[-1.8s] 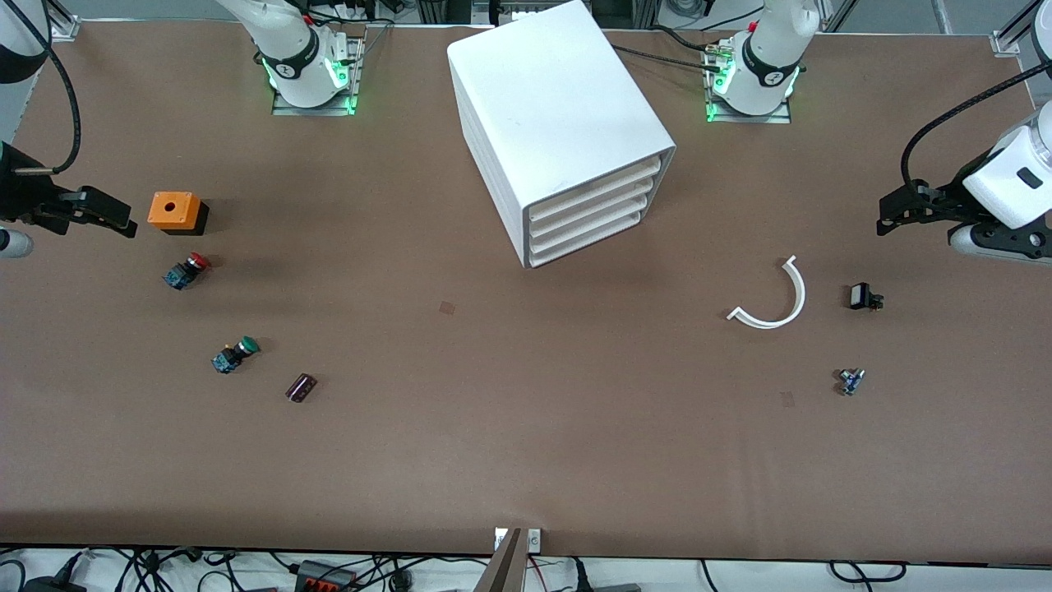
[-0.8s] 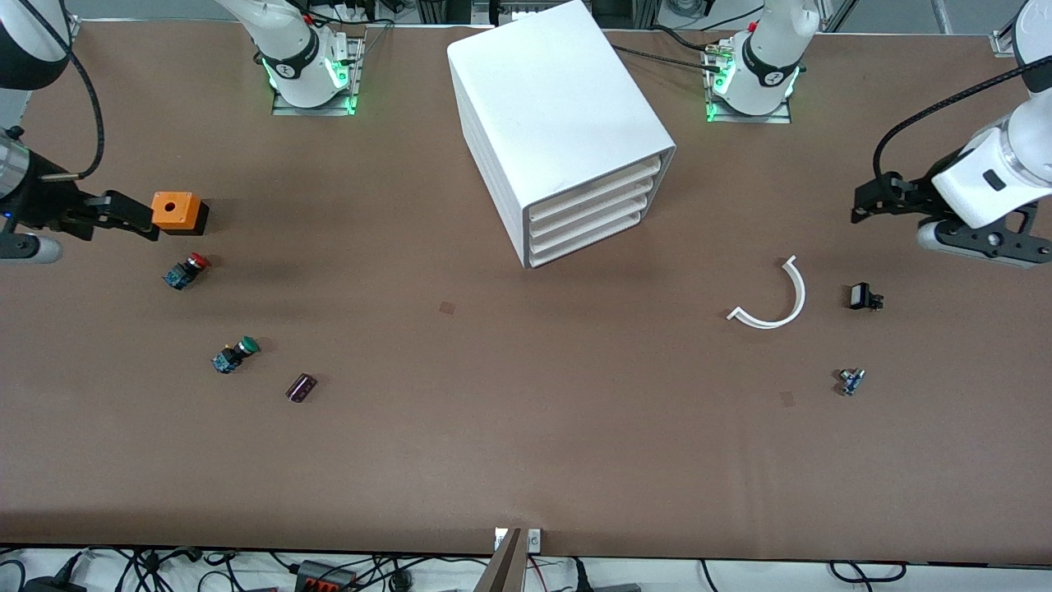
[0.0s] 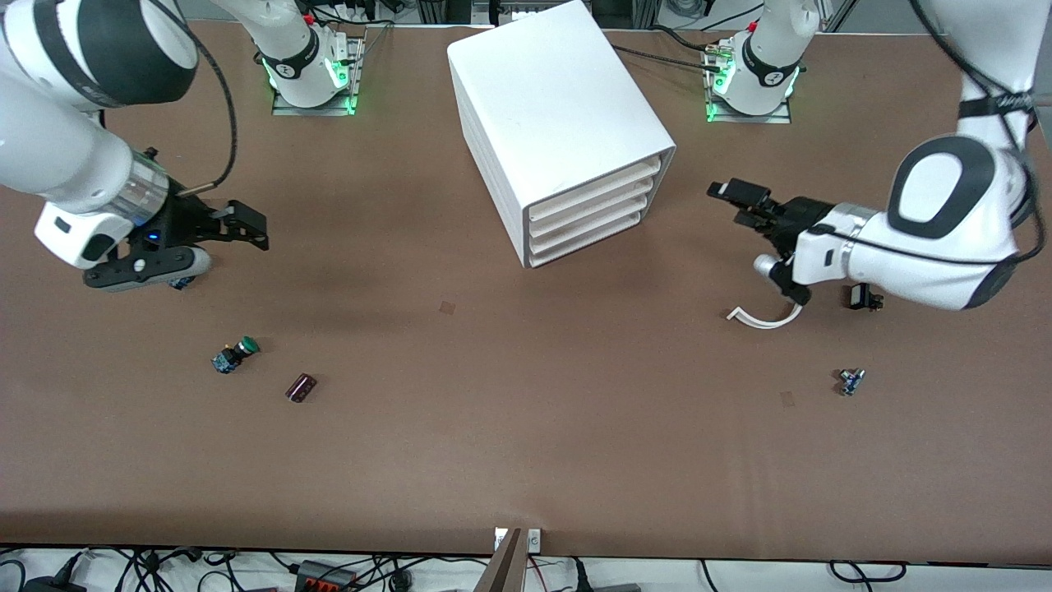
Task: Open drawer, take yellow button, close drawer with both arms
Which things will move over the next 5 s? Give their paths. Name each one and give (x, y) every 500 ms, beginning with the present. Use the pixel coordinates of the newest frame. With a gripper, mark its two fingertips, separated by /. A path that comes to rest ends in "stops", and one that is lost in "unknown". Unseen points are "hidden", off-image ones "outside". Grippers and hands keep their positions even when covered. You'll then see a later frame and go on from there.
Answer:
white drawer: (570, 125) (570, 125) (570, 125) (573, 134) (586, 164) (600, 194) stops
yellow push button: hidden hidden hidden hidden (593, 196) (605, 223) stops
robot's left gripper: (710, 189)/(734, 215) (651, 192)/(655, 217) (615, 170)/(616, 189) (611, 175)/(611, 178) (630, 209)/(629, 212) (646, 241)/(646, 249) (692, 243)/(710, 269) (763, 256)/(807, 281) (780, 282)/(831, 301) stops
robot's right gripper: (206, 258)/(264, 246) (282, 277)/(339, 258) (324, 284)/(380, 263) (332, 285)/(388, 263) (338, 288)/(394, 269) (376, 290)/(432, 268) (465, 268)/(521, 247) (537, 258)/(590, 235) (572, 249)/(622, 231) (584, 243)/(632, 226) (586, 248)/(629, 233)

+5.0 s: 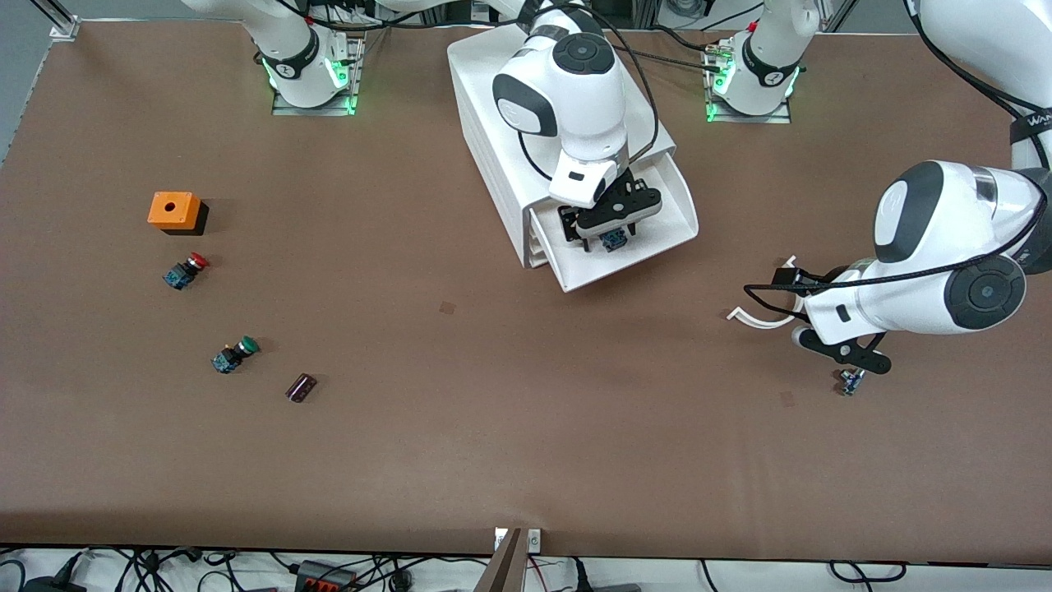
white drawer: (602, 199) (602, 199) (602, 199) (602, 199) (599, 192) (588, 167) (578, 143) (570, 125) stops
yellow push button: (607, 227) (601, 231) (546, 246) (423, 276) (336, 298) (340, 300) stops
robot's left gripper: (780, 284)/(831, 302) (775, 289)/(824, 307) (728, 296)/(779, 301) (647, 299)/(696, 290) (607, 267)/(653, 255) (587, 226)/(633, 216) (581, 214)/(627, 206) (588, 221)/(635, 214) (683, 265)/(736, 267) (786, 266)/(846, 278) (876, 238)/(943, 244)
robot's right gripper: (586, 248)/(629, 233) (596, 245)/(617, 239) (536, 270)/(561, 267) (376, 308)/(402, 309) (307, 315)/(330, 312) (298, 317)/(318, 311) (328, 311)/(346, 304) (332, 319)/(351, 313) (283, 317)/(331, 306) (203, 294)/(261, 290) (114, 288)/(180, 290)

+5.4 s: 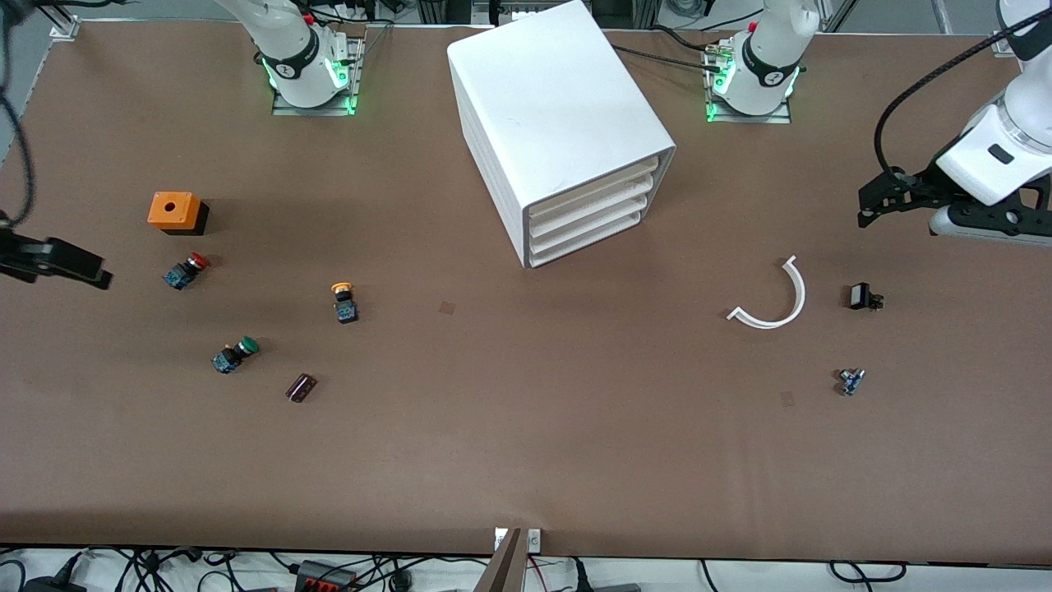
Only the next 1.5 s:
robot's right gripper: (39, 276)/(106, 282) (15, 252)/(83, 258) (41, 232)/(106, 236) (47, 215)/(112, 219)

